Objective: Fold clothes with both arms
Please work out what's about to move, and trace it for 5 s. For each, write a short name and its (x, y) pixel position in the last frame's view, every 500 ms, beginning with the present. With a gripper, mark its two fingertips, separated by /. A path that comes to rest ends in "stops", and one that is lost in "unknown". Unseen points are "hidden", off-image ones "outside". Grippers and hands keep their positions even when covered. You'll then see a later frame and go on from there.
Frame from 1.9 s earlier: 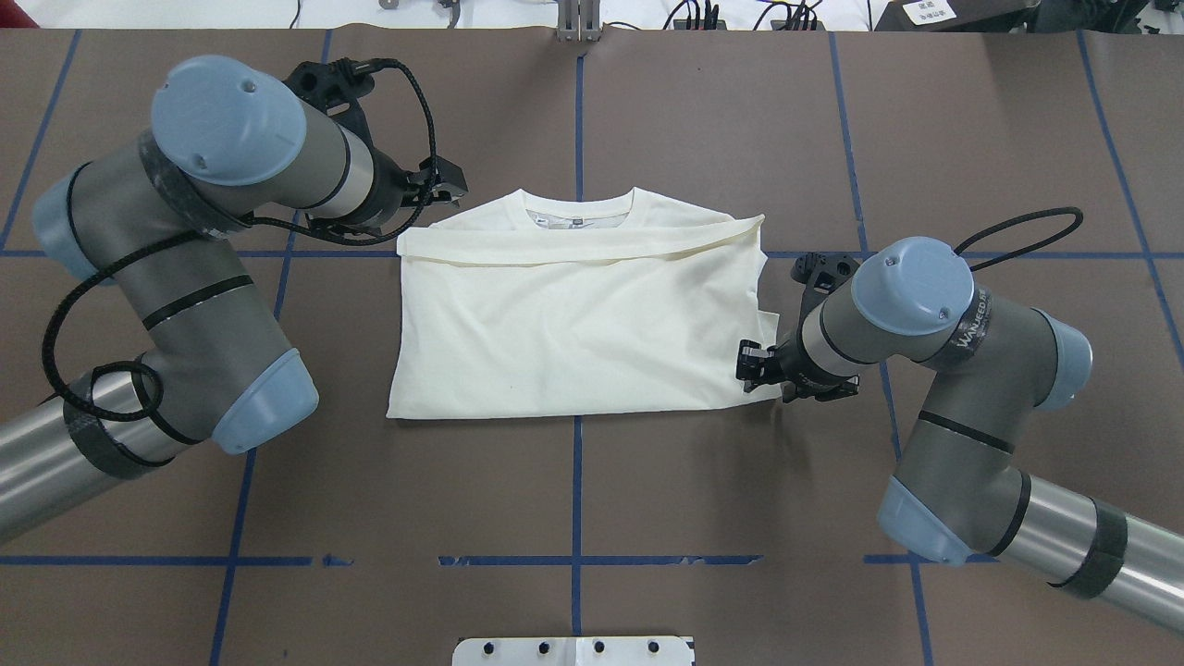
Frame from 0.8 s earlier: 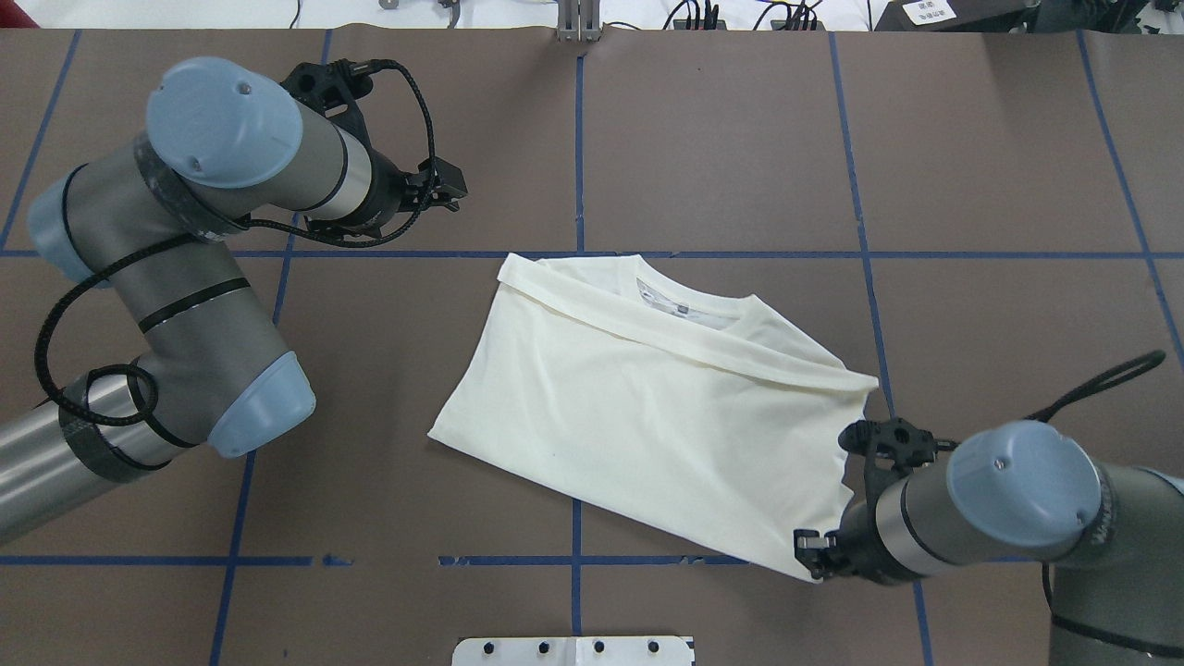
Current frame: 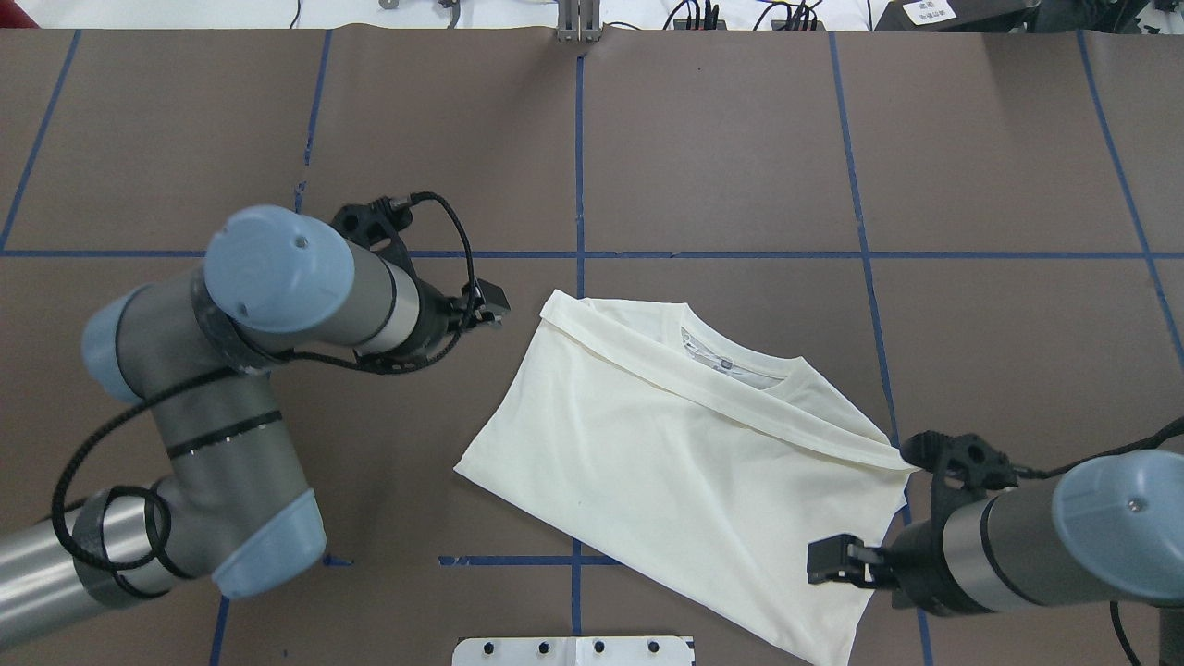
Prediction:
cream T-shirt: (692, 470) (692, 470) (692, 470) (692, 470) (692, 470) (681, 457) (625, 396) (594, 350) (581, 327) (570, 309) (570, 309)
robot's left gripper: (427, 353)/(495, 322) (451, 480)/(511, 443) (444, 488)/(497, 455) (449, 480)/(487, 457) (472, 469)/(473, 468) (447, 373)/(449, 372) (452, 259)/(454, 258) (491, 172)/(492, 171) (483, 143)/(484, 143) (466, 139)/(483, 132) (449, 135)/(506, 117)
robot's right gripper: (813, 582)/(883, 602) (796, 469)/(872, 501) (783, 451)/(857, 484) (782, 448)/(857, 481) (786, 445)/(860, 479) (790, 442)/(864, 476) (795, 430)/(869, 466) (800, 417)/(873, 454) (797, 415)/(870, 452) (789, 410)/(860, 446) (736, 386)/(807, 419)

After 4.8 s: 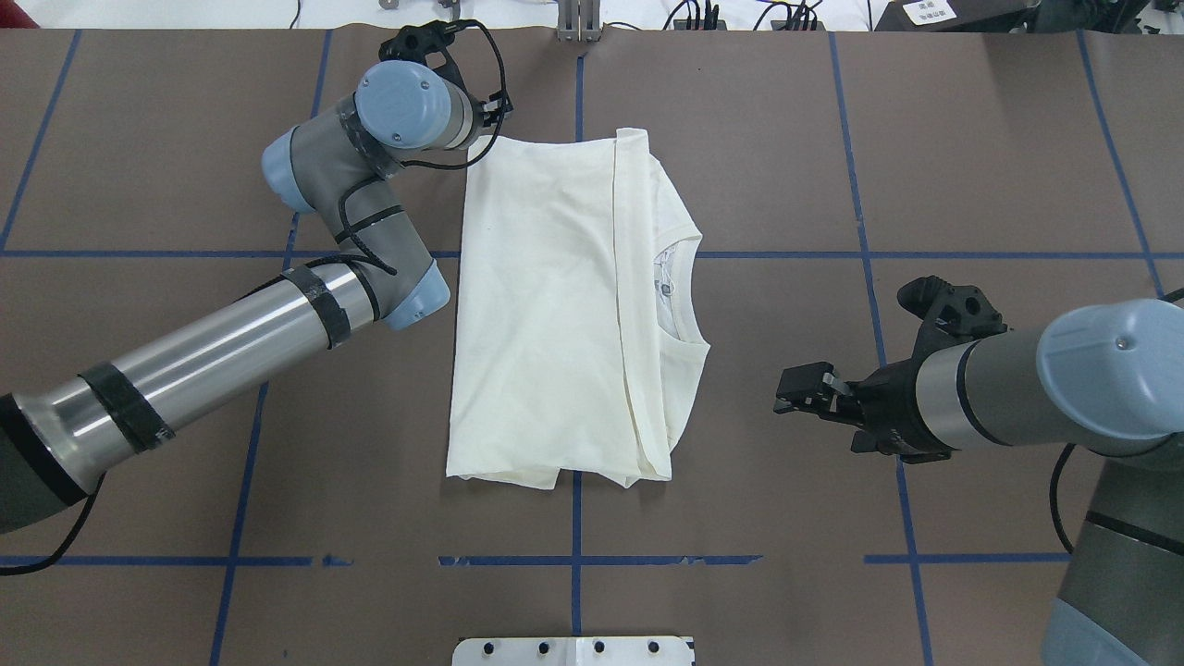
robot's left gripper: (457, 129)/(502, 112) (423, 164)/(485, 150) (374, 229)/(447, 215) (361, 262)/(437, 250) (369, 277)/(445, 266) (370, 279)/(446, 268) (375, 289)/(451, 278) stops
robot's right gripper: (765, 399)/(835, 433) (688, 370)/(761, 392) (654, 424)/(728, 419) (619, 446)/(690, 432) (621, 448)/(689, 432) (636, 451)/(703, 434) (658, 440)/(725, 423) (725, 400)/(793, 382) (695, 357)/(766, 338) (636, 330)/(700, 313) (629, 334)/(692, 317)

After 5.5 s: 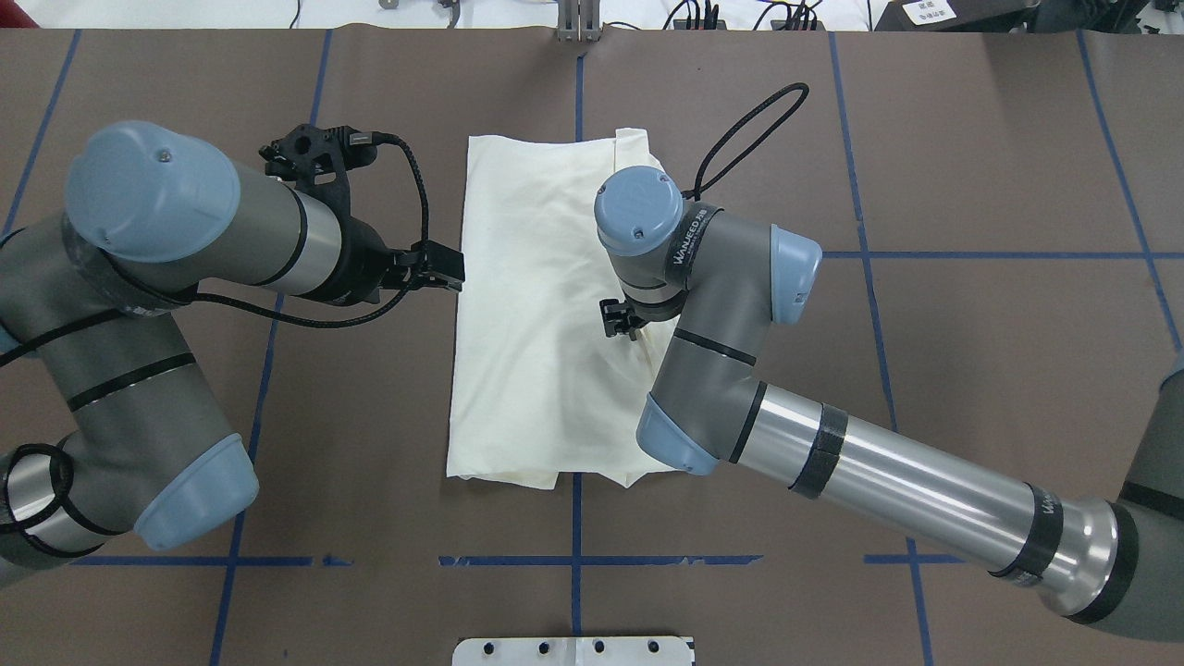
robot's left gripper: (381, 292)/(457, 282) (383, 293)/(458, 282) (388, 295)/(463, 284) (404, 321)/(476, 306) (433, 426)/(496, 390) (423, 475)/(483, 437) (438, 478)/(491, 444) (444, 470)/(485, 444) (464, 460)/(470, 456) (473, 460)/(474, 459) (476, 460)/(477, 459)
robot's right gripper: (636, 334)/(699, 317) (662, 313)/(726, 297) (733, 282)/(799, 265) (688, 255)/(758, 238) (666, 315)/(742, 304) (665, 358)/(742, 351) (665, 360)/(743, 353) (665, 360)/(743, 353) (668, 361)/(746, 355) (654, 378)/(733, 380) (635, 415)/(707, 441)

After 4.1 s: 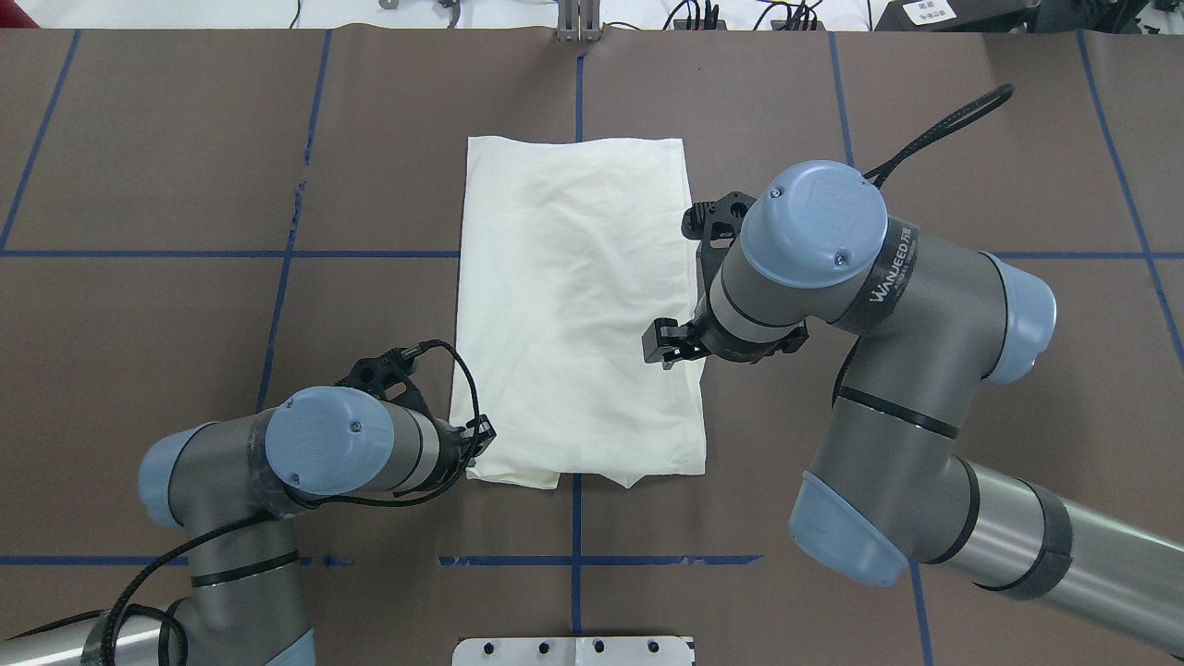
robot's right gripper: (668, 362)/(746, 356) (643, 387)/(721, 396) (639, 422)/(708, 450) (638, 439)/(703, 471) (636, 437)/(697, 474) (638, 438)/(698, 475) (627, 434)/(687, 471) (627, 432)/(687, 470) (634, 434)/(694, 471) (637, 437)/(692, 472) (642, 443)/(678, 466)

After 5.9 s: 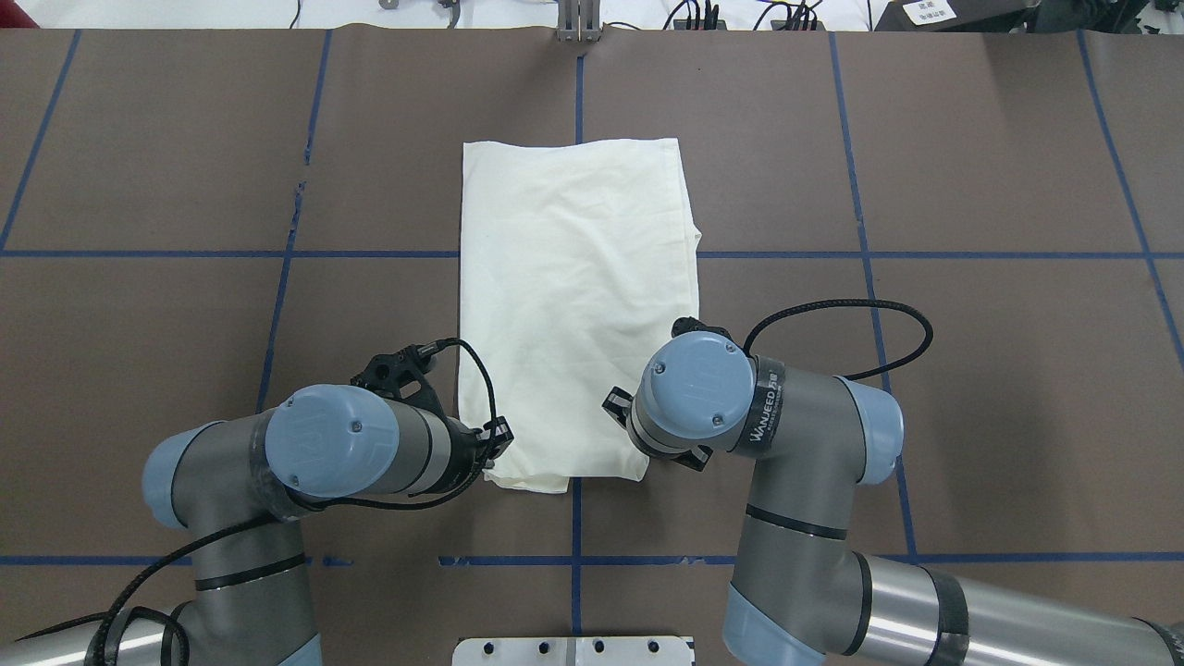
cream T-shirt: (579, 313) (572, 363) (563, 425) (564, 390) (566, 358) (563, 338) (561, 319) (564, 309) stops
robot's left gripper: (486, 460)/(488, 459) (486, 482)/(488, 481) (481, 593)/(483, 592) (470, 542)/(473, 541) (448, 391)/(450, 390) (454, 278)/(456, 277) (449, 243)/(458, 239) (387, 216)/(448, 192) (422, 269)/(479, 242) (451, 307)/(499, 281) (470, 312)/(514, 284)
robot's right gripper: (646, 439)/(649, 441) (643, 464)/(645, 466) (650, 535)/(653, 537) (656, 464)/(659, 466) (640, 336)/(642, 337) (616, 256)/(619, 257) (618, 229)/(626, 233) (620, 163)/(677, 195) (661, 123)/(725, 154) (710, 100)/(780, 127) (721, 95)/(792, 122)

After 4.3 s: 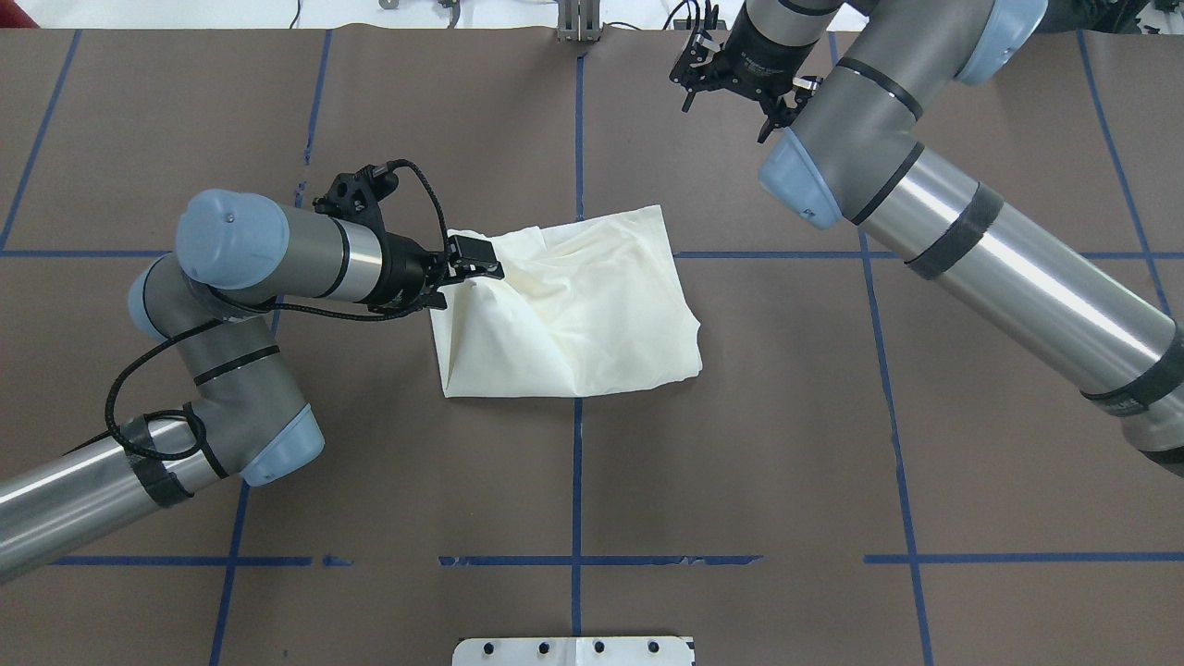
cream T-shirt: (564, 309) (567, 311) (569, 313) (572, 314) (570, 328) (565, 338) stops
robot's left gripper: (447, 299)/(499, 272) (457, 307)/(503, 281) (484, 329)/(528, 301) (504, 370)/(549, 344) (510, 425)/(556, 401) (463, 431)/(508, 410) (335, 300)/(382, 286) (85, 112)/(153, 129) outside outside outside
robot's right gripper: (689, 108)/(758, 136) (718, 96)/(788, 123) (723, 94)/(794, 121) (727, 92)/(798, 120) (731, 89)/(802, 116) (743, 86)/(814, 111) (827, 102)/(900, 119) (979, 131)/(1055, 128) (1160, 192)/outside outside outside

